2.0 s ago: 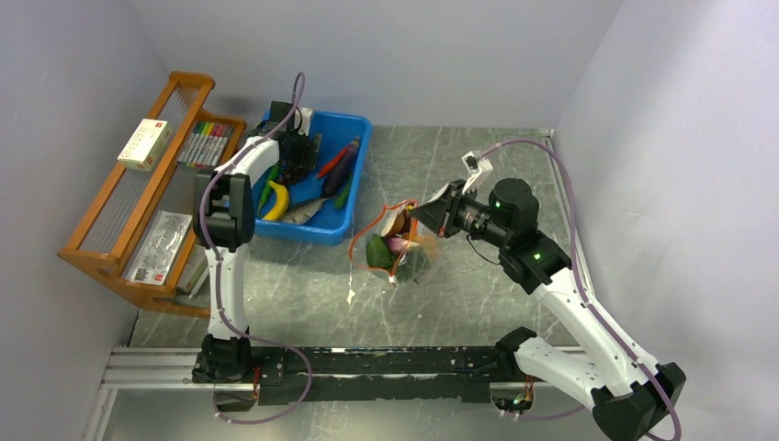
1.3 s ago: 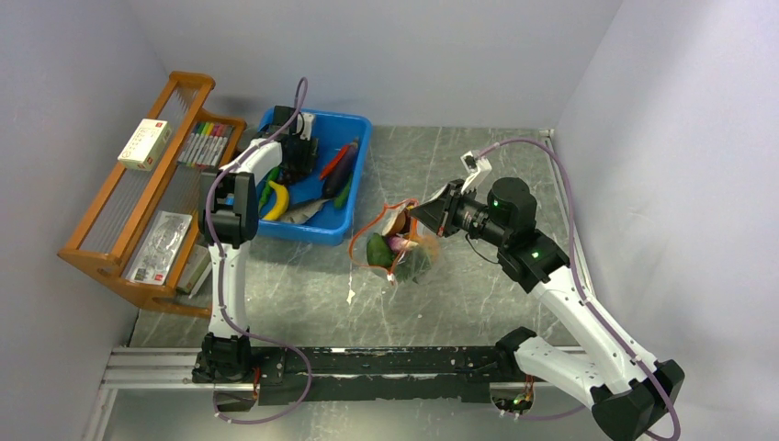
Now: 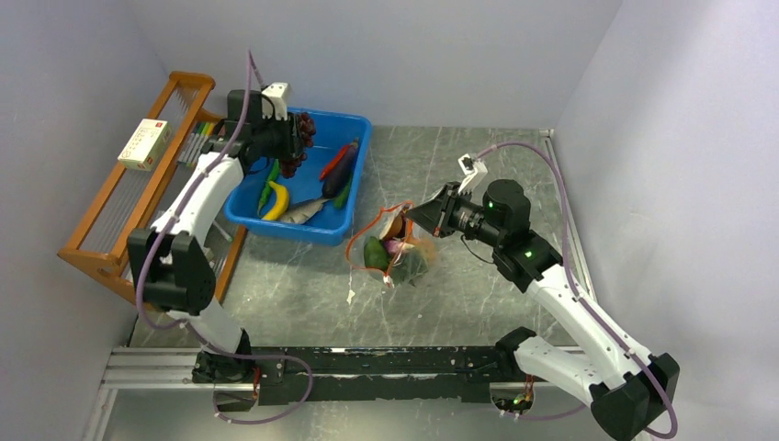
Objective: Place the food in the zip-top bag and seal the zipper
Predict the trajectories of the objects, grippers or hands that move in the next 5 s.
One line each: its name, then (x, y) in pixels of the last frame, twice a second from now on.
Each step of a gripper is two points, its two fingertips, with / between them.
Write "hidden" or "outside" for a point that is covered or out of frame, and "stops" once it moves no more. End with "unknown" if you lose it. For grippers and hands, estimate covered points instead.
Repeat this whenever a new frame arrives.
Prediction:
bunch of dark red grapes: (298, 144) (305, 159) (329, 178) (363, 201) (379, 216) (382, 230) (380, 236) (382, 243) (388, 250) stops
clear zip-top bag with orange zipper: (391, 246) (387, 247) (387, 246) (386, 246) (387, 247) (391, 248) (394, 247) (400, 247) (405, 247) stops
robot's left gripper: (293, 146)/(304, 148) (303, 162)/(313, 164) (323, 177)/(327, 180) (368, 210)/(370, 216) (384, 224)/(388, 229) (387, 236)/(392, 244) (383, 241)/(389, 251) (385, 246)/(391, 258) (391, 261)/(394, 275) (392, 258)/(396, 275) (389, 241)/(398, 256)

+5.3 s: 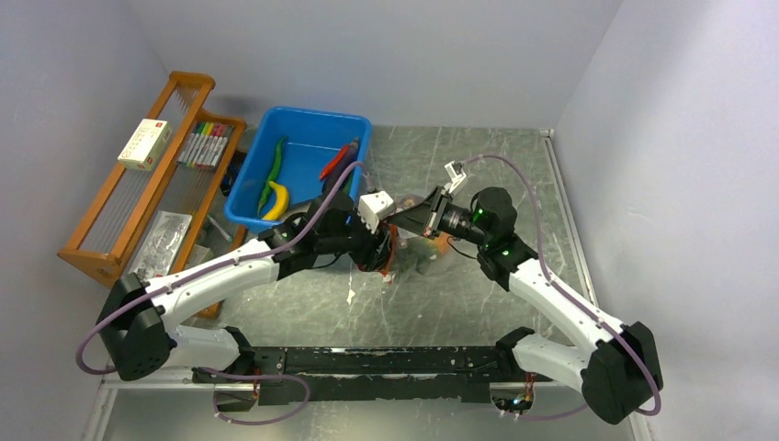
bunch of dark red grapes: (382, 247) (379, 252) (375, 256) (373, 260) (375, 265) (369, 264) (368, 264) (365, 264) (359, 262) (353, 258) (347, 255)
clear zip-top bag with orange zipper: (408, 244) (402, 248) (397, 253) (394, 256) (401, 260) (395, 259) (390, 257) (385, 255) (383, 252) stops
orange toy pineapple: (427, 249) (424, 252) (420, 256) (418, 259) (423, 260) (417, 261) (413, 257) (409, 253) stops
robot's left gripper: (382, 241)/(393, 256) (383, 240)/(399, 257) (367, 210)/(389, 224) (342, 238)/(349, 241) (372, 230)/(376, 232) (375, 233)/(387, 241) (363, 222)/(377, 235) (367, 215)/(380, 232) (375, 222)/(376, 223) (367, 219)/(369, 221) (362, 216)/(364, 217)
robot's right gripper: (388, 218)/(388, 218) (386, 224)/(386, 224) (386, 227)/(387, 227) (389, 226)/(389, 226) (389, 225)/(389, 225) (388, 224)/(388, 224) (385, 227)/(386, 227) (381, 228)/(381, 228) (372, 229)/(373, 228) (384, 230)/(396, 222) (362, 292)/(372, 273)

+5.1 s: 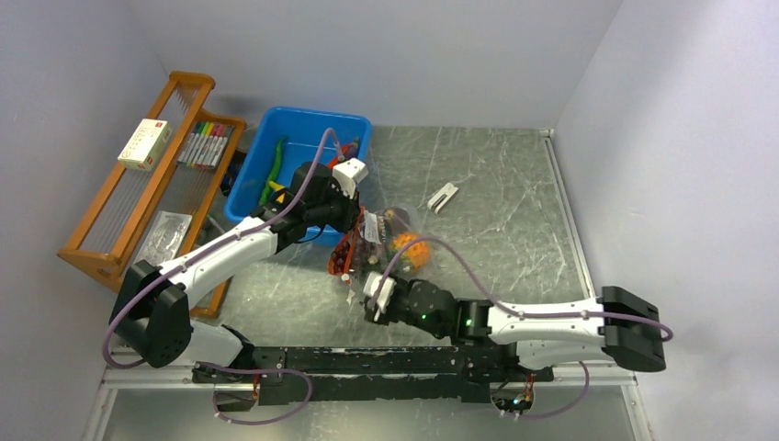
bunch of dark red grapes: (346, 255) (346, 255) (346, 255) (346, 255) (349, 256) (349, 256) (352, 245) (367, 225) (377, 238) stops
clear zip-top bag with orange zipper: (382, 246) (382, 246) (382, 246) (382, 246) (383, 245) (383, 245) (379, 238) (374, 231) (387, 248) stops
dark green avocado: hidden hidden hidden hidden hidden hidden hidden (379, 258) (388, 272) stops
orange toy pineapple: (409, 251) (409, 251) (409, 251) (409, 250) (411, 245) (411, 245) (411, 245) hidden (411, 279) stops
robot's left gripper: (362, 216)/(364, 217) (362, 216)/(363, 217) (362, 217)/(363, 218) (360, 217)/(362, 218) (360, 217)/(361, 218) (359, 218)/(361, 218) (358, 218)/(359, 219) (347, 173)/(348, 174) (352, 191)/(365, 202) (347, 215)/(364, 223) (353, 213)/(365, 218)
robot's right gripper: (360, 299)/(368, 279) (348, 293)/(353, 272) (342, 284)/(346, 267) (340, 272)/(342, 266) (350, 270)/(350, 269) (350, 275)/(352, 271) (353, 270)/(353, 269) (403, 230)/(405, 229) (416, 245)/(417, 244) (417, 254)/(419, 252) (418, 254)/(419, 253)

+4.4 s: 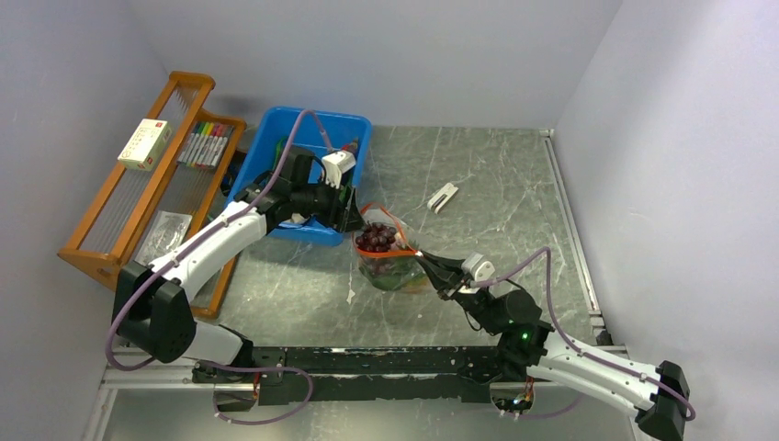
orange toy pineapple: (414, 280) (414, 280) (414, 280) hidden hidden (428, 290) (428, 286) (428, 285) (428, 281) stops
robot's left gripper: (350, 217)/(365, 226) (349, 213)/(364, 219) (365, 219)/(367, 220) (359, 212)/(361, 213) (353, 199)/(357, 201) (374, 200)/(370, 240) (405, 222)/(390, 257) (402, 248)/(401, 250) (402, 243)/(401, 245) (401, 237)/(399, 245) (401, 226)/(394, 247)
robot's right gripper: (418, 253)/(419, 251) (418, 254)/(419, 253) (417, 254)/(418, 253) (414, 249)/(415, 248) (409, 237)/(410, 236) (401, 248)/(402, 247) (399, 253)/(400, 251) (403, 249)/(404, 247) (400, 257)/(409, 241) (405, 247)/(405, 246) (403, 246)/(403, 245)

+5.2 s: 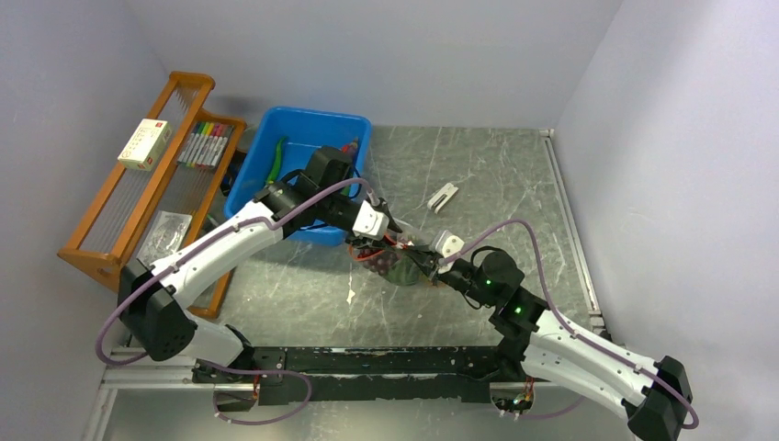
bunch of dark red grapes: (376, 252) (375, 252) (377, 253) (379, 253) (381, 253) (381, 254) (380, 250) (375, 245) (369, 241) (376, 236) (375, 236)
dark green avocado: (403, 272) (402, 270) (403, 270) (404, 270) (405, 271) (405, 272) (402, 269) (401, 264) (394, 260) stops
orange toy pineapple: (428, 275) (428, 274) (429, 274) (430, 273) (431, 273) (433, 277) (431, 279) (426, 273) (414, 267) stops
robot's left gripper: (401, 233)/(396, 248) (403, 233)/(397, 248) (399, 241)/(397, 248) (398, 240)/(397, 243) (394, 238)/(393, 241) (388, 238)/(388, 241) (388, 238)/(387, 241) (389, 226)/(389, 230) (386, 223)/(385, 226) (389, 218)/(389, 221) (389, 218)/(389, 221)
robot's right gripper: (402, 246)/(402, 245) (401, 245)/(401, 244) (400, 244)/(400, 243) (401, 242)/(402, 241) (403, 242)/(404, 241) (399, 245)/(405, 237) (393, 240)/(394, 238) (404, 224)/(404, 224) (428, 219)/(429, 218) (437, 223)/(444, 219) (411, 223)/(425, 205)

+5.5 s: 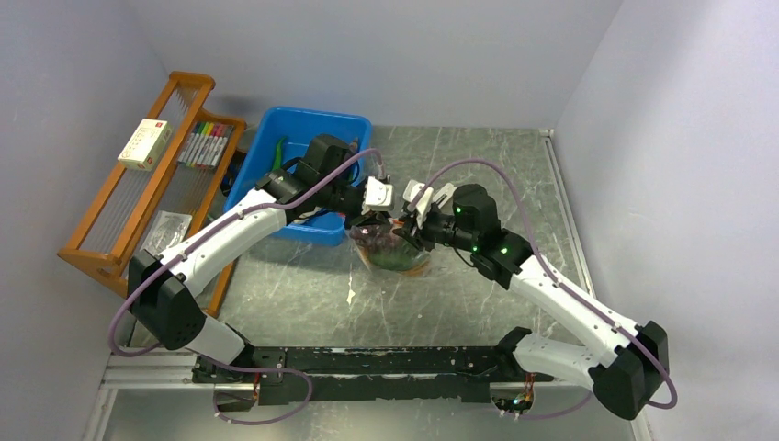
bunch of dark red grapes: (374, 236) (380, 236) (388, 234) (399, 232) (403, 231) (401, 226) (403, 222) (409, 244) (407, 248) (405, 251) (404, 253)
clear zip-top bag with orange zipper: (393, 246) (396, 245) (400, 242) (406, 241) (410, 242) (406, 237) (407, 232) (414, 255) (411, 258) (408, 261) (405, 263)
dark green avocado: (394, 257) (399, 257) (405, 257) (416, 255) (421, 256) (418, 251) (419, 247) (428, 270) hidden hidden hidden
orange toy pineapple: (411, 262) (414, 263) (419, 262) hidden hidden hidden hidden (439, 277) (437, 275) stops
brown and cream mushroom: (364, 255) (367, 254) (372, 252) (381, 251) (387, 252) (384, 248) (384, 244) (393, 271) (390, 267) (388, 263) (386, 261)
robot's left gripper: (390, 220)/(390, 222) (390, 220)/(389, 223) (384, 215)/(383, 218) (374, 211)/(374, 214) (365, 210)/(365, 213) (361, 209)/(361, 212) (367, 185)/(367, 188) (365, 231)/(365, 234) (374, 238)/(374, 240) (373, 211)/(374, 224) (355, 174)/(369, 211)
robot's right gripper: (393, 229)/(398, 220) (400, 225)/(400, 224) (413, 224)/(413, 223) (429, 221)/(429, 220) (437, 220)/(438, 220) (435, 220)/(436, 219) (440, 198)/(441, 198) (443, 233)/(444, 232) (436, 230)/(441, 228) (438, 218)/(456, 212) (437, 203)/(475, 198)

